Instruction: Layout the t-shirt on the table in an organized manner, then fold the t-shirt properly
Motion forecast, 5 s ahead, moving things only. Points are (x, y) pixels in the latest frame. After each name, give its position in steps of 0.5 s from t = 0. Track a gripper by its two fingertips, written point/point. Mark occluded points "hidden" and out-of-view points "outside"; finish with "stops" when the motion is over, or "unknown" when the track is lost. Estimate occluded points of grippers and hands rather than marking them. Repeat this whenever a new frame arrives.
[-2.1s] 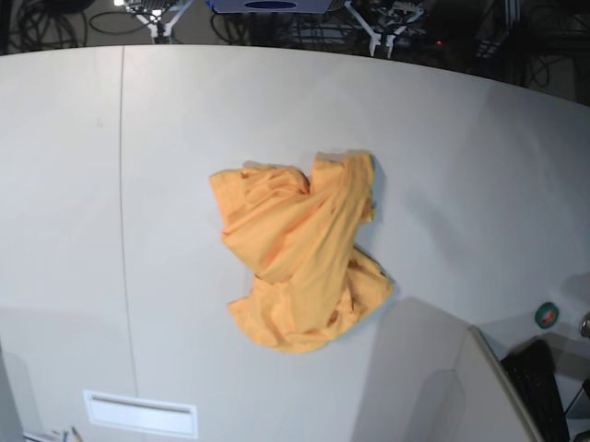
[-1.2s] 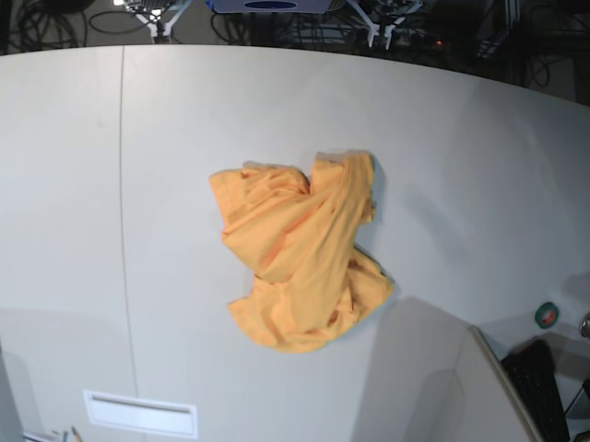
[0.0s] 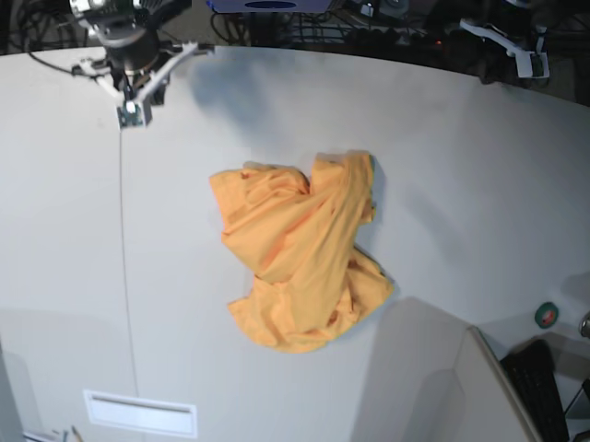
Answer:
orange t-shirt: (301, 250) (301, 250) (301, 250) (299, 252) (295, 257) (256, 267) (241, 267) (238, 263) (258, 248) (273, 253) (257, 298)
robot's left gripper: (484, 82)/(484, 82) (482, 163)/(468, 168) (498, 151)/(485, 158) (497, 164)/(484, 172) (464, 156)/(447, 158) (446, 172)/(429, 173) (427, 263)/(399, 266) (340, 292)/(293, 293) (334, 241)/(329, 241) (365, 344)/(359, 343) (352, 374)/(346, 373)
robot's right gripper: (159, 108)/(159, 108) (242, 296)/(204, 300) (255, 318)/(220, 316) (252, 299)/(241, 298) (255, 363)/(254, 363) (161, 374)/(160, 374) (160, 345)/(159, 345) (161, 311)/(160, 311) (156, 266)/(155, 266) (146, 323)/(145, 323) (53, 353)/(51, 353)

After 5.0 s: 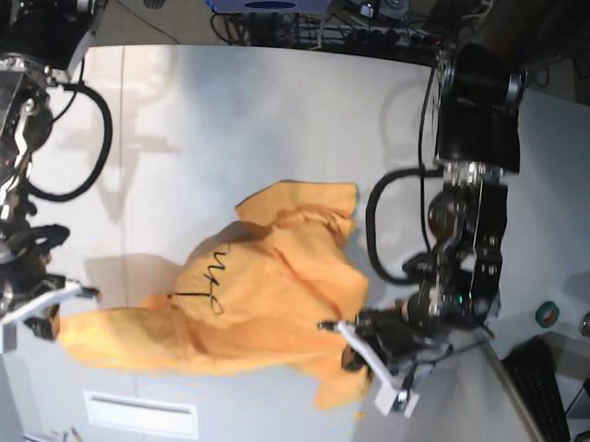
orange t-shirt: (257, 298) (290, 226) (312, 192) (317, 184) (293, 235) (254, 320) (242, 313) (250, 245) (250, 233) stops
robot's left gripper: (352, 374)/(346, 373) (350, 150)/(344, 148) (396, 131)/(390, 129) (403, 133)/(397, 131) (405, 178)/(399, 176) (413, 358)/(406, 357) (378, 291)/(371, 290) (403, 185)/(350, 173) (493, 162)/(446, 165) (493, 126)/(493, 126) (491, 123)/(491, 124)
robot's right gripper: (53, 353)/(51, 353) (106, 208)/(105, 208) (291, 257)/(262, 266) (266, 272)/(229, 272) (233, 324)/(231, 324) (152, 398)/(150, 397) (88, 349)/(86, 348) (147, 191)/(144, 189) (103, 174)/(86, 165) (127, 172)/(110, 159) (162, 153)/(144, 141)

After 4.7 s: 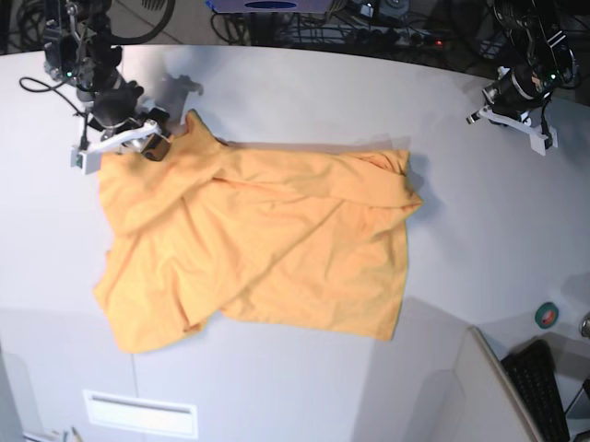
orange t-shirt: (250, 233) (250, 233) (250, 233) (250, 233) (250, 233) (237, 263) (217, 313) (221, 294) (236, 227) (237, 203) (243, 199)
robot's left gripper: (489, 123)/(489, 123) (491, 124)/(491, 124) (471, 124)/(470, 124) (457, 158)/(423, 168) (406, 210)/(381, 221) (419, 244)/(416, 245) (353, 408)/(350, 409) (327, 299)/(323, 299) (371, 168)/(335, 167) (460, 183)/(406, 194) (338, 242)/(338, 242)
robot's right gripper: (154, 164)/(135, 153) (163, 155)/(146, 143) (176, 161)/(164, 153) (170, 154)/(170, 153) (168, 153)/(168, 153) (139, 198)/(138, 198) (70, 394)/(69, 393) (17, 278)/(16, 277) (74, 146)/(74, 146) (72, 128)/(69, 125) (61, 160)/(60, 159)

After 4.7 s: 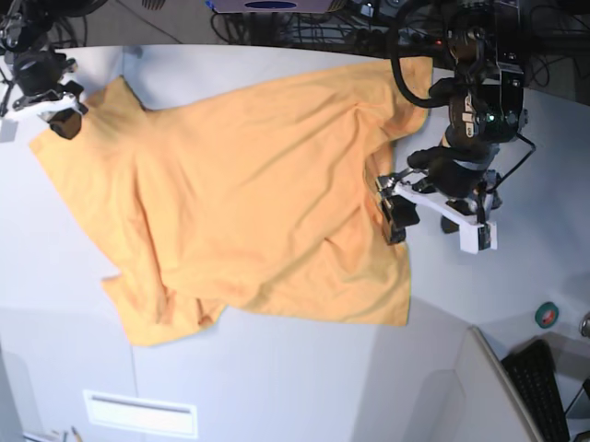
orange t-shirt: (238, 196) (246, 201) (254, 205) (256, 209) (259, 213) (262, 217) (266, 222) (269, 227) stops
robot's left gripper: (441, 226)/(391, 236) (342, 237)/(342, 237) (385, 275)/(385, 275) (380, 347)/(380, 347) (383, 234)/(383, 234) (404, 237)/(404, 237) (388, 299)/(388, 299) (507, 191)/(485, 202) (493, 166)/(457, 187) (452, 181)/(442, 187) (448, 182)/(447, 183)
robot's right gripper: (65, 140)/(62, 138) (60, 171)/(60, 170) (73, 156)/(73, 156) (106, 156)/(106, 156) (77, 162)/(77, 162) (101, 152)/(101, 152) (110, 160)/(110, 160) (84, 173)/(83, 173) (115, 180)/(93, 172) (61, 183)/(43, 172) (94, 176)/(75, 168)

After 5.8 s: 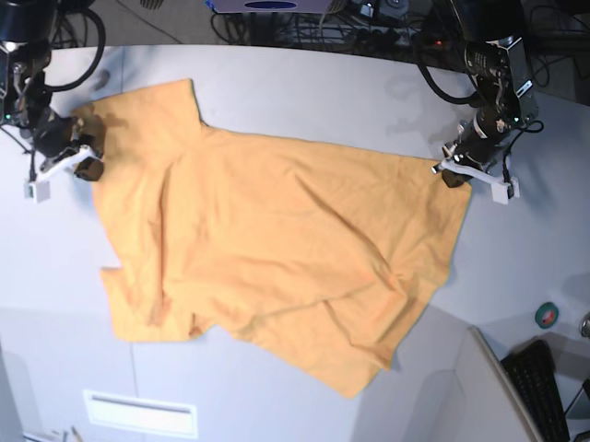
orange t-shirt: (269, 227) (264, 215) (262, 213) (262, 213) (262, 213) (263, 245) (248, 313) (216, 363) (202, 313) (222, 225) (230, 207)
robot's left gripper: (449, 181)/(449, 181) (455, 158)/(455, 158) (456, 160)/(456, 160) (458, 159)/(457, 160) (458, 160)/(457, 160) (455, 201)/(455, 201) (430, 358)/(429, 358) outside (426, 276)/(425, 276) (430, 171)/(429, 171) (448, 139)/(447, 139)
robot's right gripper: (96, 176)/(92, 174) (103, 119)/(102, 119) (89, 117)/(67, 108) (85, 143)/(65, 132) (107, 137)/(101, 134) (97, 168)/(97, 168) (30, 324)/(30, 324) outside (3, 197)/(2, 196) (44, 128)/(43, 127) (50, 110)/(50, 110)

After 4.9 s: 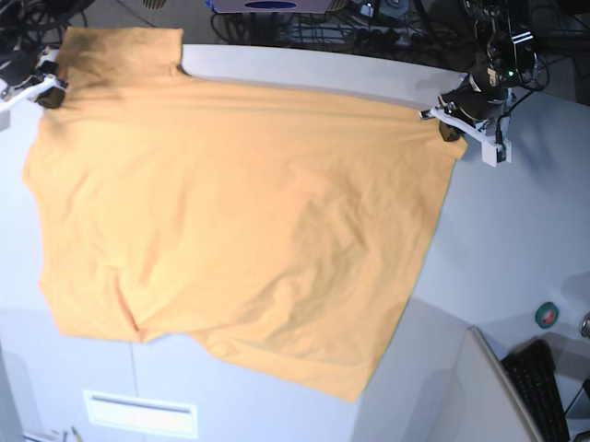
orange t-shirt: (230, 207) (234, 198) (236, 220) (235, 240) (234, 251) (234, 253) stops
robot's left gripper: (448, 140)/(447, 140) (451, 127)/(450, 127) (461, 159)/(461, 159) (439, 215)/(438, 216) (438, 244)/(438, 244) (437, 252)/(437, 252) (426, 253)/(426, 253) (482, 250)/(448, 278) (506, 179)/(506, 179) (506, 168)/(506, 168) (504, 170)/(504, 170)
robot's right gripper: (50, 110)/(50, 110) (44, 103)/(43, 103) (38, 127)/(38, 127) (28, 193)/(28, 193) (48, 224)/(48, 224) (56, 233)/(55, 233) (55, 236)/(54, 236) (47, 235)/(20, 226) (66, 178)/(44, 163) (59, 178)/(58, 178) (52, 237)/(52, 236)

